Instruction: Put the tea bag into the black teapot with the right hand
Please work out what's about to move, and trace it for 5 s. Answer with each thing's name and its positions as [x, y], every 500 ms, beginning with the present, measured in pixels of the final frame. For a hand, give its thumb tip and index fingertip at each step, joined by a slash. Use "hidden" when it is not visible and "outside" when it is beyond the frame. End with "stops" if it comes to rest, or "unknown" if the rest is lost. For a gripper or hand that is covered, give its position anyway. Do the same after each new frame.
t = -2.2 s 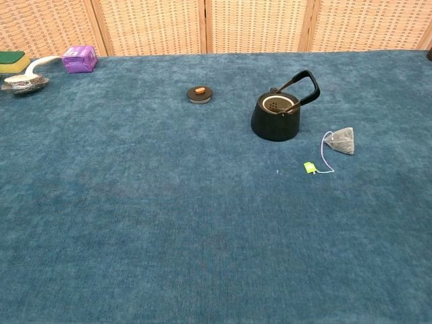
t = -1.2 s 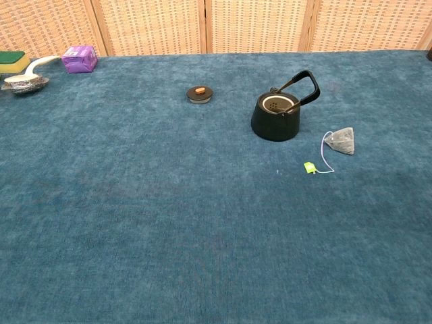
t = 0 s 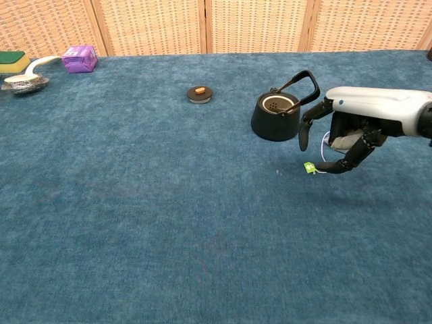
five-fingered robot hand: [316, 166]/[303, 149] [315, 162]/[307, 151] [313, 166]/[306, 156] [315, 172]/[310, 165] [313, 171]/[308, 165] [311, 172]/[308, 165] [310, 169]/[311, 165] [311, 166]/[313, 162] [312, 163]/[313, 158] [322, 139]/[324, 134] [333, 88]/[335, 81]

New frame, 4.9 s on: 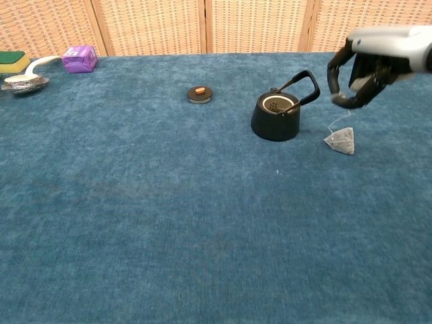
pyramid tea bag with green tag: [342, 141] [323, 126] [286, 102] [281, 98] [282, 99] [267, 100] [274, 100] stops
five-fingered robot hand: [333, 100]/[335, 93] [328, 41]/[331, 34] [314, 5]/[316, 1] [297, 0]/[299, 0] [284, 3]/[286, 0] [275, 12]/[277, 5] [274, 27]/[276, 19] [276, 45]/[279, 36] [277, 82]/[270, 74] [275, 94]/[255, 77] [283, 86]/[259, 79]

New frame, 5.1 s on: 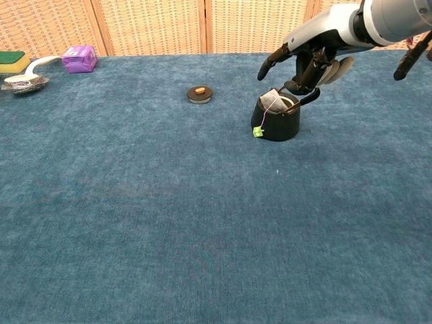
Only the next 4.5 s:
pyramid tea bag with green tag: [273, 101] [273, 101] [273, 103] [270, 106] [269, 109] stops
five-fingered robot hand: [285, 84]/[260, 79] [290, 100]/[262, 93] [294, 106]/[269, 98] [295, 113]/[268, 105] [296, 111]/[274, 105] [298, 100]/[278, 97] [301, 79]/[277, 73] [349, 46]/[317, 19] outside outside

